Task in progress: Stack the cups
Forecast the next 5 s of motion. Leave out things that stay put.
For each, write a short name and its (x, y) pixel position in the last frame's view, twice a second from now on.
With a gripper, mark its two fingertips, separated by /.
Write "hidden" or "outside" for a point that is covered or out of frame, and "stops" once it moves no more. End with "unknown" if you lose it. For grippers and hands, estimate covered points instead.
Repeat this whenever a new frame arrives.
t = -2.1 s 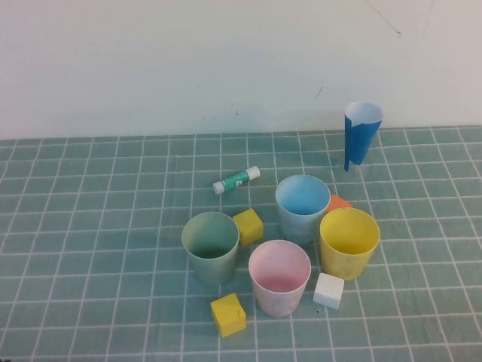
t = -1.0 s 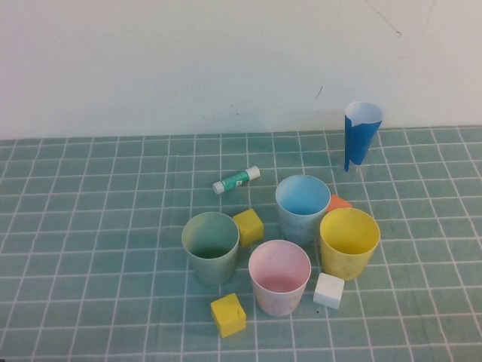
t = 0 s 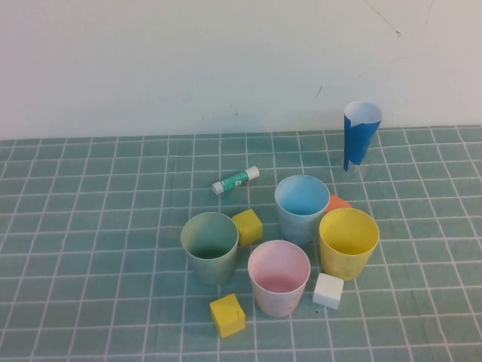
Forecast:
green cup: (211, 247) (211, 247) (211, 247) (211, 247) (211, 247) (211, 247) (205, 217) (249, 221) (275, 242) (278, 254) (281, 266)
robot's left gripper: outside (20, 277)/(20, 277) (135, 227)/(135, 227) (174, 228)/(174, 228) (180, 214)/(206, 225) (190, 244)/(194, 246) (178, 203)/(179, 203) (239, 216)/(239, 216) (259, 236)/(259, 236) (256, 246)/(265, 252) (243, 199)/(249, 204)

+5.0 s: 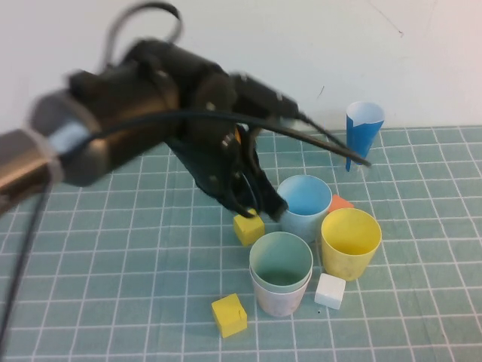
yellow cup: (349, 243) (349, 243) (349, 243) (349, 243) (349, 243) (345, 237) (329, 205) (313, 173) (306, 181) (305, 196) (306, 201)
robot's left gripper: (243, 199)/(249, 204) (186, 192)/(187, 192) (55, 271)/(56, 271) outside outside outside outside outside outside stops
robot's right gripper: outside outside outside (415, 208)/(415, 208) (365, 218)/(386, 193) (359, 235)/(367, 226) (357, 136)/(358, 135) (324, 116)/(325, 115) (314, 165)/(315, 164) (314, 168)/(335, 153) (303, 202)/(318, 193)

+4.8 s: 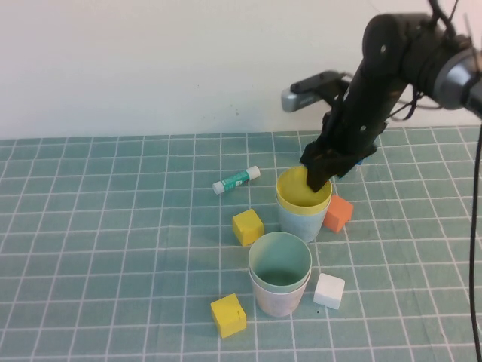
yellow cup: (304, 198) (310, 204) (316, 210) (312, 220) (293, 237) (282, 248) stops
light blue cup: (303, 209) (307, 216) (310, 224) (306, 234) (291, 249) (282, 258) stops
robot's left gripper: outside outside outside outside outside outside (29, 342)/(30, 342) (34, 354)/(34, 354) (33, 358)/(33, 358) (33, 359)/(33, 359) (33, 360)/(33, 360)
robot's right gripper: (311, 186)/(332, 174) (312, 183)/(315, 181) (340, 118)/(343, 116) (304, 205)/(305, 202) (290, 220)/(293, 215) (309, 174)/(317, 161) (391, 210)/(392, 209) (451, 248)/(451, 247) (447, 254)/(447, 254) outside outside

